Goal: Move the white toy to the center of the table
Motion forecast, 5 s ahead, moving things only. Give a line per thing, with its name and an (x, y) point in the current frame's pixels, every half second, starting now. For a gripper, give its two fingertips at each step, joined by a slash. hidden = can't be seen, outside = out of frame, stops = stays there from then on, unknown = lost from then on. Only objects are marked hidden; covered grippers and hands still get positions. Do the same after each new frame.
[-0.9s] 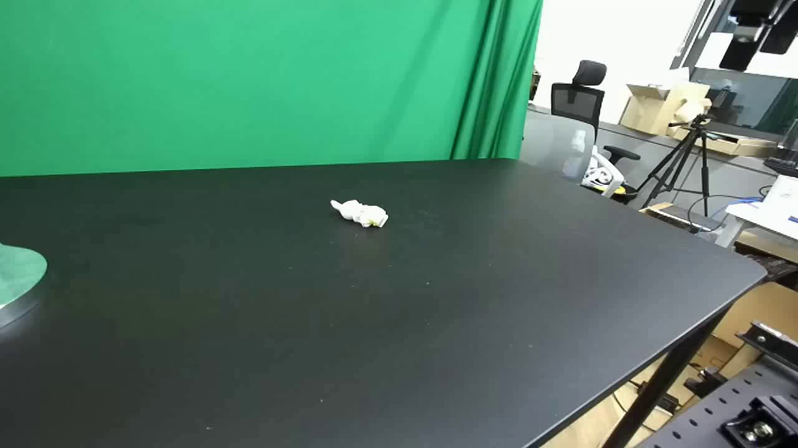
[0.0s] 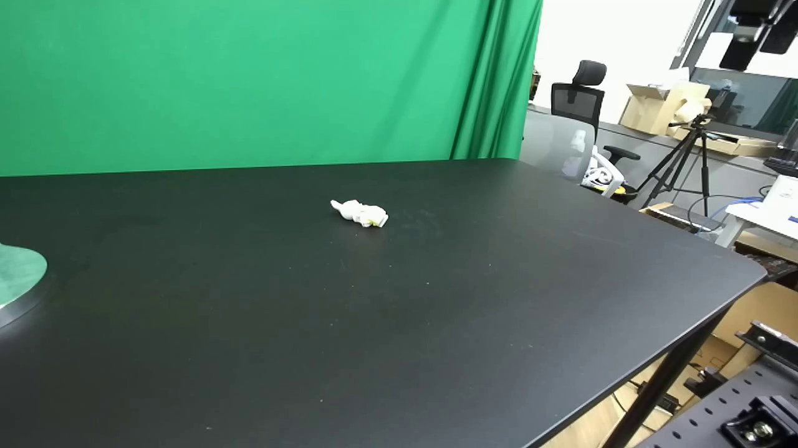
black two-finger gripper: (732, 67)/(773, 51) (656, 77)/(701, 63) (533, 102)/(567, 89) (457, 124)/(482, 108) (434, 137)/(455, 119) (409, 154)/(427, 135) (379, 179)/(397, 160) (360, 204)/(379, 185) (355, 217)/(373, 202) (352, 217)/(366, 207) (361, 218)/(377, 210)

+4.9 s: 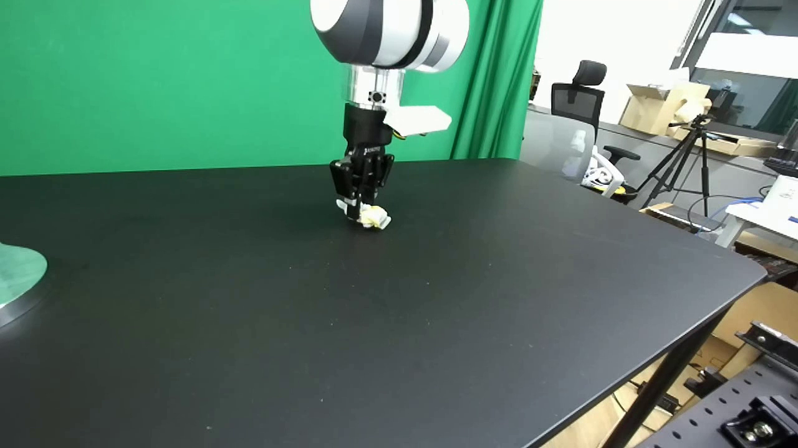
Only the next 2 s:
small white toy figure: (365, 214) (400, 213) (441, 221) (447, 233) (441, 239)
black two-finger gripper: (353, 219)/(368, 210) (385, 215)/(404, 209) (424, 220)/(445, 216) (444, 220)/(476, 219) (449, 217)/(491, 217)

